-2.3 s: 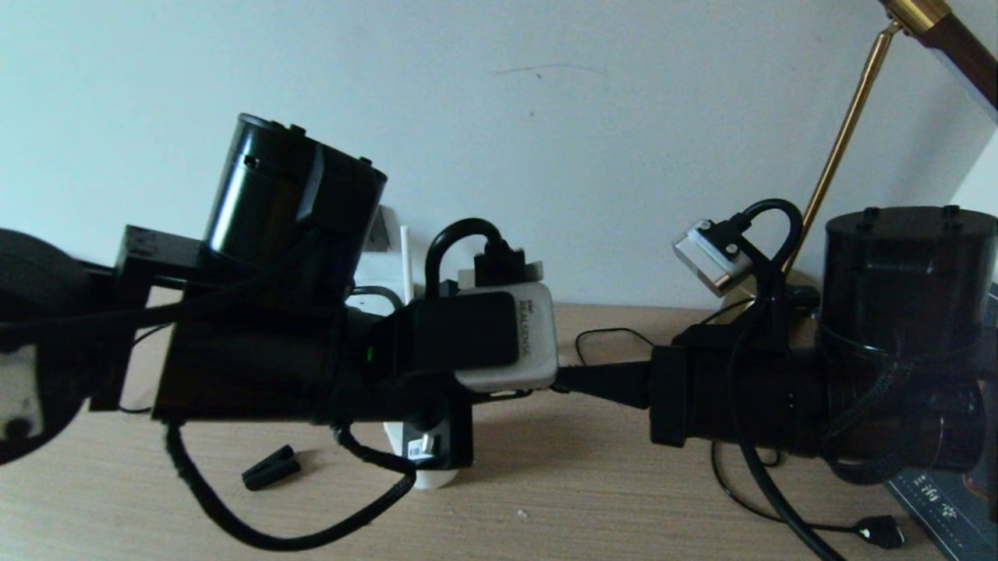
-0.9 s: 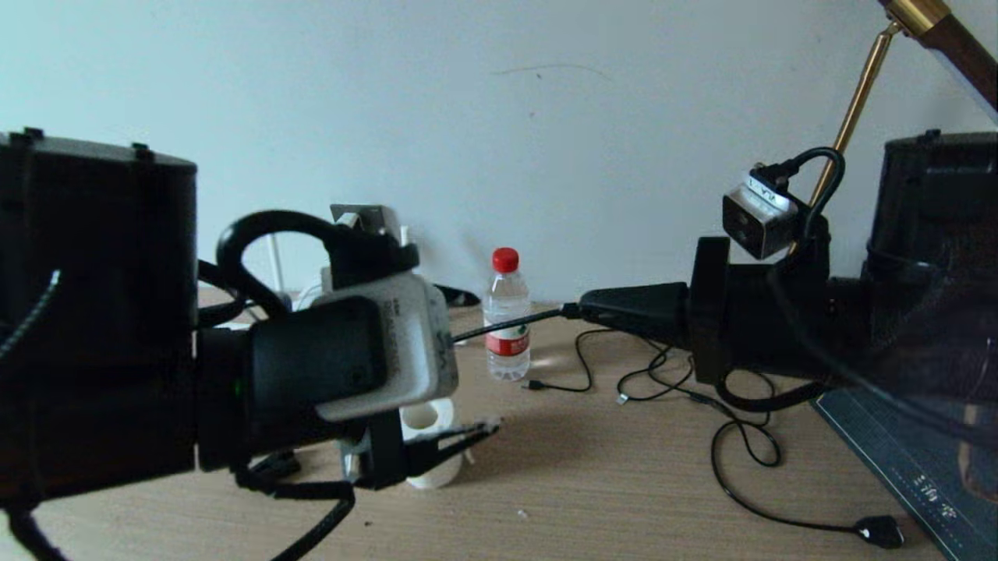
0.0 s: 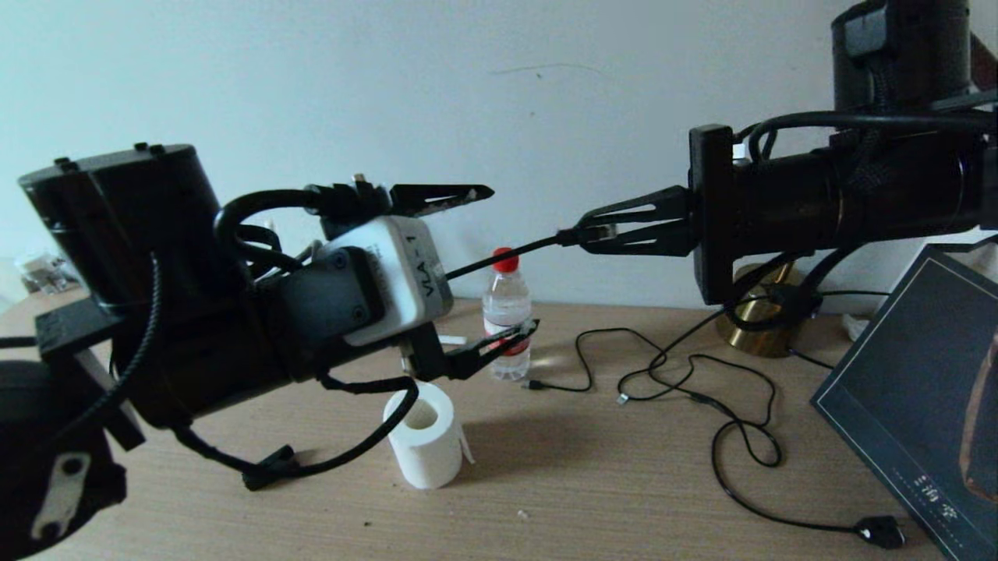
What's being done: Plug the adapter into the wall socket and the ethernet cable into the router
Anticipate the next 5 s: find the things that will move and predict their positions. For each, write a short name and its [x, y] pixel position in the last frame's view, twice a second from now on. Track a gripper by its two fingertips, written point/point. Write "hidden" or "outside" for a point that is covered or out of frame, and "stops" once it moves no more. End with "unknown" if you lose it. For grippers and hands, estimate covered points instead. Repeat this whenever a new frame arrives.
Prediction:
black ethernet cable: [487, 262] [507, 258] [527, 254] [522, 260] [519, 265] [525, 262] [533, 259] stops
left gripper: [494, 192]/[540, 323] [521, 179]/[567, 316] [547, 167]/[594, 309] [544, 154]/[594, 303] [545, 147]/[595, 294] [568, 183]/[596, 270] [589, 240]/[593, 249] [583, 214]/[600, 270] [574, 182]/[609, 296] [569, 172]/[607, 299] [585, 232]/[591, 251]

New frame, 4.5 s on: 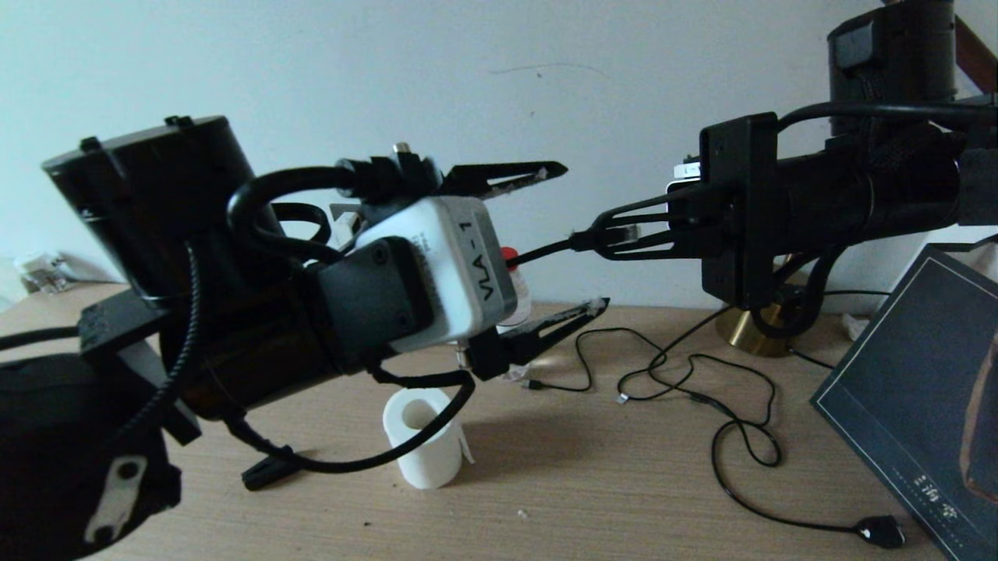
black ethernet cable: [536, 254] [534, 257] [544, 253] [486, 280] [333, 344] [181, 424] [161, 477] [164, 520] [185, 505] [186, 484] [181, 475]
left gripper: [568, 168]/[608, 302] [584, 228]/[592, 254] [592, 229]/[598, 248] [555, 255]/[559, 268] [474, 268]/[477, 276] [376, 283]/[379, 291] [327, 342]/[331, 351] [313, 393]/[316, 403] [308, 393]/[311, 400] [313, 364]/[316, 370] [311, 353]/[316, 358]
right gripper: [586, 237]/[586, 246] [585, 235]/[585, 245] [591, 233]/[591, 242] [611, 214]/[615, 280] [684, 236]/[707, 322] [761, 284]/[805, 335] outside outside outside outside outside

